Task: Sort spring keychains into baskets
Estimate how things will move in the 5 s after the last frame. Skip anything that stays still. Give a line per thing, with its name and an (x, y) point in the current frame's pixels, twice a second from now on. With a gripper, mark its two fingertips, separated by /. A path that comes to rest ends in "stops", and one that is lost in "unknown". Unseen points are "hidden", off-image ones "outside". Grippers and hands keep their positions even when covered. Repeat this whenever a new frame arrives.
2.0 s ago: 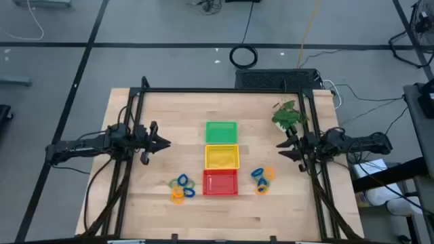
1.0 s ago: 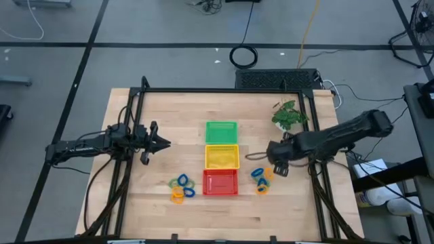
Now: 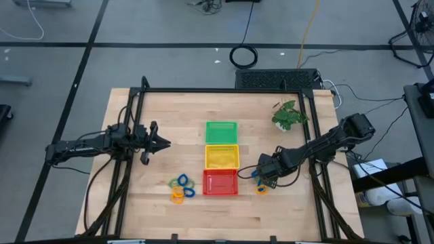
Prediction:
orange spring keychain: hidden hidden hidden hidden hidden hidden hidden (244, 156) (239, 147) (231, 133) (228, 127)
robot's right gripper: (269, 171)/(272, 163) (271, 170)/(274, 162) (272, 169)/(274, 163) (273, 167)/(273, 165) (272, 165)/(272, 165) (272, 161)/(272, 161) (261, 161)/(261, 161) (245, 158)/(245, 157) (236, 144)/(236, 144) (229, 125)/(229, 125) (228, 121)/(228, 120)

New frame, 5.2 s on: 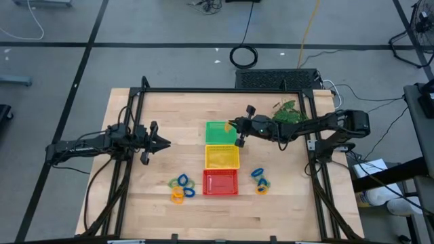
robot's right gripper: (228, 121)/(228, 121) (228, 121)/(228, 121) (227, 123)/(229, 119) (226, 126)/(229, 120) (244, 170)/(243, 162) (267, 191)/(266, 184) (263, 189)/(261, 182) (262, 190)/(260, 184) (261, 188)/(261, 186) stops

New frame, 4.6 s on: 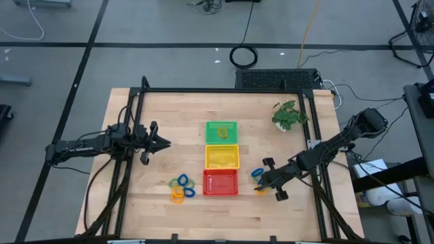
orange spring keychain: (261, 189) (259, 188) (256, 183) (253, 177) (250, 169) (249, 151) (247, 134) (247, 127) (245, 129) (239, 132) (232, 134)
robot's right gripper: (261, 186)/(261, 186) (260, 186)/(260, 186) (259, 180)/(259, 180) (260, 179)/(260, 179) (252, 164)/(252, 164) (248, 142)/(248, 142) (250, 126)/(250, 126) (251, 123)/(251, 123) (250, 125)/(250, 125) (243, 129)/(243, 129) (235, 130)/(235, 130)

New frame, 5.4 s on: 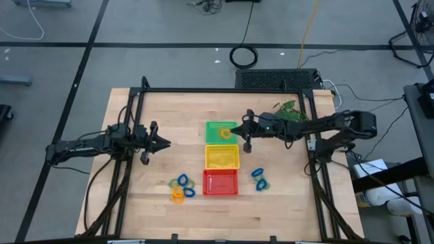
robot's right gripper: (229, 130)/(229, 130) (227, 129)/(227, 129) (229, 131)/(229, 131) (229, 131)/(229, 131) (229, 131)/(229, 130) (228, 133)/(229, 128) (232, 137)/(233, 133) (248, 149)/(248, 145) (258, 172)/(257, 164) (259, 173)/(258, 165) (260, 175)/(259, 168)

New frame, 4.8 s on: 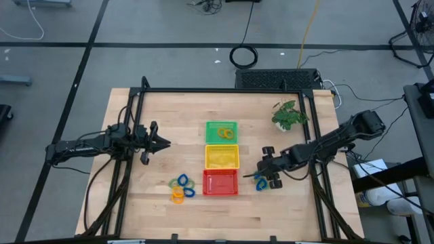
green spring keychain: (259, 176) (259, 175) (260, 175) (260, 175) (258, 174) (254, 171) (253, 171) stops
robot's right gripper: (260, 175)/(259, 168) (261, 175)/(259, 168) (260, 175)/(259, 167) (262, 180)/(260, 172) (260, 174)/(259, 167) (261, 172)/(261, 165) (259, 171)/(258, 164) (257, 167)/(256, 160) (258, 170)/(257, 163) (257, 170)/(256, 163) (256, 167)/(256, 166)

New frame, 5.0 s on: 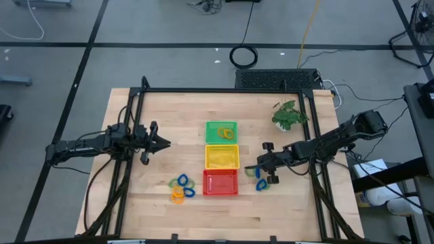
blue spring keychain: (258, 172) (258, 172) (257, 171) (255, 170) (254, 169) (254, 168) (252, 166) (248, 161) (244, 156) (237, 161) (233, 154)
robot's right gripper: (256, 167)/(256, 166) (256, 166)/(256, 166) (256, 166)/(256, 166) (257, 164)/(257, 164) (257, 163)/(257, 163) (257, 163)/(257, 163) (255, 159)/(255, 159) (251, 155)/(251, 155) (249, 149)/(249, 149) (240, 154)/(240, 154) (236, 149)/(236, 149)

